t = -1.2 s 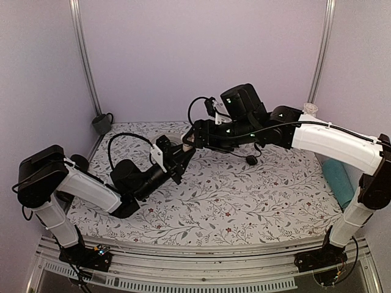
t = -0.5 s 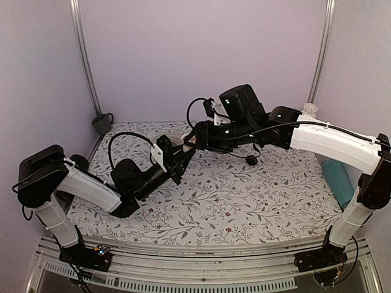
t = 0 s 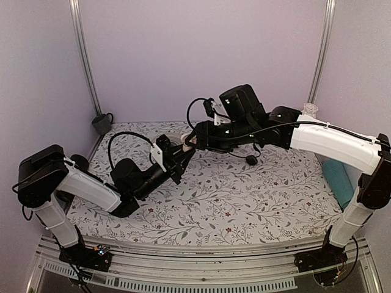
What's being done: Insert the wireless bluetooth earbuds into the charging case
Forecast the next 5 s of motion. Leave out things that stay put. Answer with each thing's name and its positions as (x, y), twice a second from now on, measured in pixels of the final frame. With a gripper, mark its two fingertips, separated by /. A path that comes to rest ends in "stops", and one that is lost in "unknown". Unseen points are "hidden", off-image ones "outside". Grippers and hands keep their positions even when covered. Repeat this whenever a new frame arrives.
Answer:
white earbud charging case: (188, 143) (189, 144) (188, 144) (186, 143) (186, 148) (186, 151) (186, 149) (186, 145) (187, 144) (188, 144) (206, 140)
robot's left gripper: (190, 146)/(194, 149) (191, 147)/(195, 151) (188, 149)/(191, 153) (186, 146)/(188, 151) (186, 151)/(188, 157) (186, 151)/(187, 157) (186, 152)/(187, 157) (187, 147)/(188, 151) (189, 148)/(189, 152) (188, 145)/(188, 153) (181, 143)/(188, 155)
robot's right gripper: (186, 142)/(200, 145) (189, 143)/(202, 145) (204, 124)/(218, 126) (210, 125)/(215, 128) (201, 133)/(195, 136) (198, 137)/(189, 138) (196, 137)/(196, 134) (194, 145)/(196, 138) (191, 148)/(193, 144) (191, 146)/(192, 144) (207, 140)/(210, 140)

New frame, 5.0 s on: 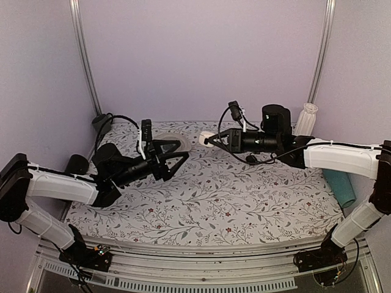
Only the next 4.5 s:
white earbud charging case: (207, 139) (213, 163) (216, 168) (218, 172) stops
robot's left gripper: (179, 143)/(187, 154) (161, 142)/(174, 149) (157, 144)/(170, 151) (157, 144)/(170, 151) (157, 144)/(171, 152) (156, 144)/(170, 151) (153, 142)/(167, 149) (119, 137)/(138, 137) (85, 153)/(106, 148) (86, 160)/(108, 160)
robot's right gripper: (210, 140)/(212, 140) (215, 163)/(219, 165) (216, 164)/(219, 166) (218, 168)/(221, 170) (219, 164)/(229, 168) (230, 145)/(246, 149) (262, 130)/(282, 133) (311, 150)/(331, 158) (305, 153)/(325, 158) (299, 149)/(319, 150)

